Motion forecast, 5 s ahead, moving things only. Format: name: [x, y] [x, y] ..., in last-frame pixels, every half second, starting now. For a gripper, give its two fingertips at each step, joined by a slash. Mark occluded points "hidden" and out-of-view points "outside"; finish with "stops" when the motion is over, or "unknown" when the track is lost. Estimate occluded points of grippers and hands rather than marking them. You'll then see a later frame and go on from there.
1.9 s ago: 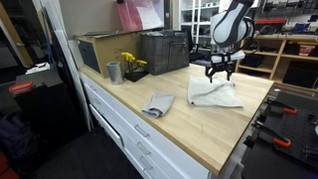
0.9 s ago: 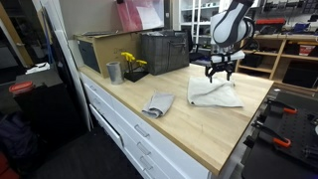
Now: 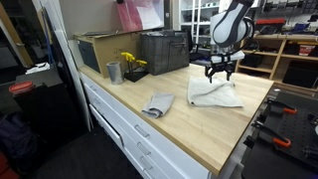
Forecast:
white cloth: [213, 92] [213, 92] [213, 92] [213, 92] [213, 92] [213, 92] [213, 92] [213, 92] [213, 92] [211, 92] [205, 93]
gripper: [227, 80]/[211, 82] [209, 77]/[194, 78] [200, 76]/[186, 77] [200, 73]/[188, 74] [198, 79]/[188, 80] [192, 79]/[188, 79] [183, 79]/[183, 79] [194, 77]/[187, 78] [196, 79]/[193, 80] [192, 80]/[192, 80] [178, 80]/[178, 80]

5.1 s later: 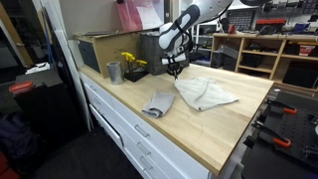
gripper: [176, 80]/[176, 80] [173, 78]/[167, 79] [186, 74]/[173, 76] [200, 82]/[186, 82] [216, 91]/[200, 92] [224, 95]/[207, 95] [221, 92]/[205, 93] [224, 96]/[208, 97] [229, 100]/[212, 98] [229, 101]/[213, 96] [228, 103]/[212, 97]

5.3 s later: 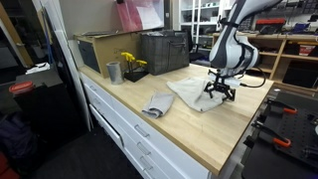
white cloth: [200, 93] [198, 93] [197, 92] [193, 89] [188, 84] stops
gripper: [223, 104]/[211, 100] [217, 101]/[214, 101] [213, 96]/[213, 96] [202, 82]/[202, 82] [189, 75]/[189, 75] [187, 75]/[187, 75] [194, 74]/[194, 74] [199, 74]/[193, 73] [197, 71]/[185, 71] [200, 78]/[187, 78] [195, 82]/[188, 82]

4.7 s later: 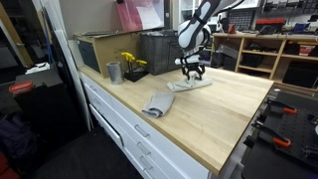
gripper: [200, 80]/[189, 80] [191, 83]/[187, 82] [181, 82]/[180, 82] [175, 75]/[175, 75] [174, 69]/[173, 68] [179, 68]/[173, 67] [189, 74]/[177, 72] [203, 80]/[192, 80] [201, 81]/[196, 80] [200, 76]/[189, 74] [199, 78]/[187, 76]

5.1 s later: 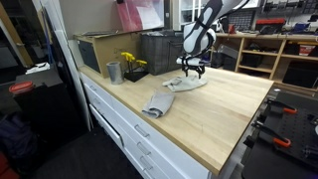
gripper: [199, 78]/[187, 76] [197, 80]/[187, 78] [191, 81]/[188, 80] [189, 81]/[188, 80] [192, 72]/[191, 72] [198, 63]/[194, 61] [193, 68]/[183, 66] [185, 76]/[173, 74] [181, 81]/[168, 80] [183, 85]/[171, 85] [180, 88]/[173, 88]

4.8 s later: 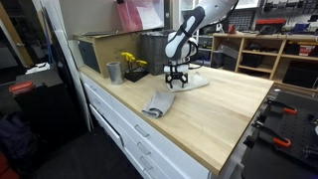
white cloth: [188, 82] [187, 83] [186, 83] [189, 85] [192, 87] stops
gripper: [182, 88]/[172, 88] [179, 89]/[175, 89] [180, 90]/[178, 90] [188, 93]/[185, 94] [200, 92]/[194, 95] [199, 78]/[190, 86] [202, 72]/[189, 77] [204, 71]/[190, 72] [204, 76]/[192, 76] [207, 75]/[195, 77] [207, 76]/[195, 78]

